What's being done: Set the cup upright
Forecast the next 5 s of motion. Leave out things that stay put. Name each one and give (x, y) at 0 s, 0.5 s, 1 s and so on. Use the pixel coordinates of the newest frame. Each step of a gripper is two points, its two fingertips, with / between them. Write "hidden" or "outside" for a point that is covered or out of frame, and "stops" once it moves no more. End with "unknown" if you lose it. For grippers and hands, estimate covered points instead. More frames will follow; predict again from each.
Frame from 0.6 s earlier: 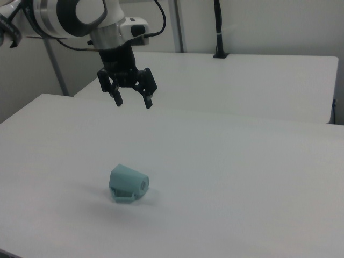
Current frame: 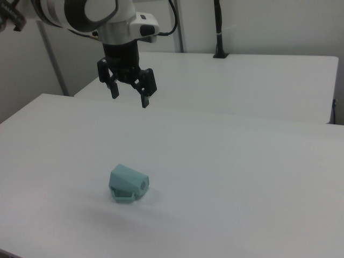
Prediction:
teal mug: (128, 183) (128, 183) (128, 183) (128, 183) (128, 183) (128, 183) (128, 183) (128, 183) (128, 183) (127, 182) (121, 174)
gripper: (145, 104)/(118, 96) (146, 104)/(118, 96) (142, 105)/(115, 100) (113, 106)/(95, 113) (115, 117)/(101, 130) (112, 131)/(104, 146) (117, 149)/(112, 165) (123, 160)/(119, 175) (130, 166)/(126, 181) (132, 173)/(132, 175) (132, 173)/(132, 175)

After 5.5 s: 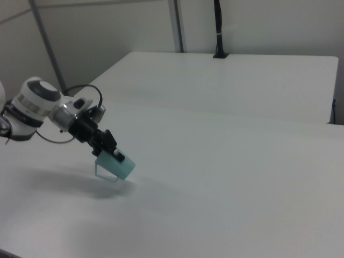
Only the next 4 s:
teal mug: (114, 165) (116, 157) (117, 148) (119, 140) (123, 151) (127, 160) stops
gripper: (122, 160)/(121, 161) (121, 146)/(119, 146) (118, 141)/(116, 140) (130, 146)/(128, 144) (135, 160)/(133, 159) (136, 167)/(135, 166) (140, 170)/(133, 162) (137, 149)/(123, 135) (148, 114)/(125, 106)

